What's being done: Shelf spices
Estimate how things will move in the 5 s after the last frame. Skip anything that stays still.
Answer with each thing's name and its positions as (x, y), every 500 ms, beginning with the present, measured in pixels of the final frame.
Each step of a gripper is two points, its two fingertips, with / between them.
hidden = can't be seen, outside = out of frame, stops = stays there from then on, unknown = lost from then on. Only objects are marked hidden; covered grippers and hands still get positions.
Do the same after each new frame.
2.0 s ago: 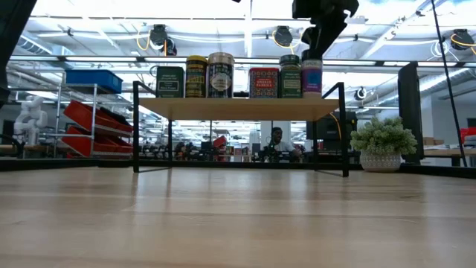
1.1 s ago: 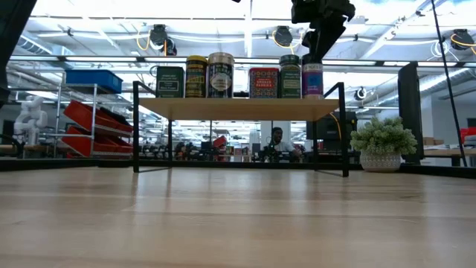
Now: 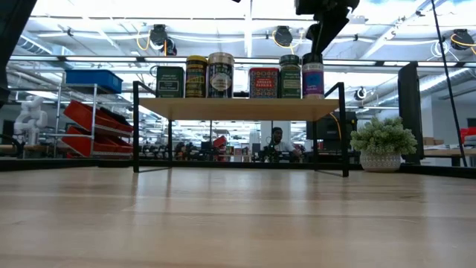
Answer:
robot's left gripper: (241, 1)/outside (241, 1)/outside outside outside outside outside outside outside (157, 25)/(157, 25) (150, 50)/(150, 50) (145, 44)/(145, 44)
robot's right gripper: (318, 53)/(313, 60) (330, 24)/(326, 34) outside outside outside outside outside (366, 5)/(366, 5) (341, 59)/(341, 59) (340, 60)/(340, 60) (347, 46)/(347, 46)

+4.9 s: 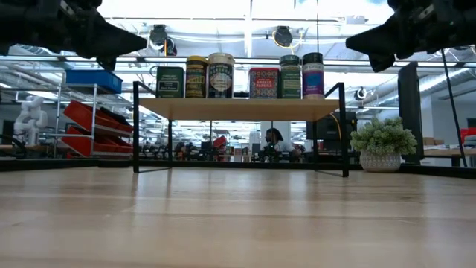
robot's left gripper: (145, 44)/(145, 44) (145, 46)/(145, 46) (137, 66)/(137, 66) (135, 59)/(135, 59) (127, 53)/(127, 53) (119, 55)/(119, 55) (115, 60)/(115, 60) (115, 60)/(115, 60) (109, 59)/(109, 59) stops
robot's right gripper: (346, 43)/(346, 43) (351, 70)/(351, 70) (360, 89)/(360, 89) (360, 91)/(360, 91) (371, 87)/(371, 87) (380, 68)/(380, 68) (385, 58)/(385, 58) stops

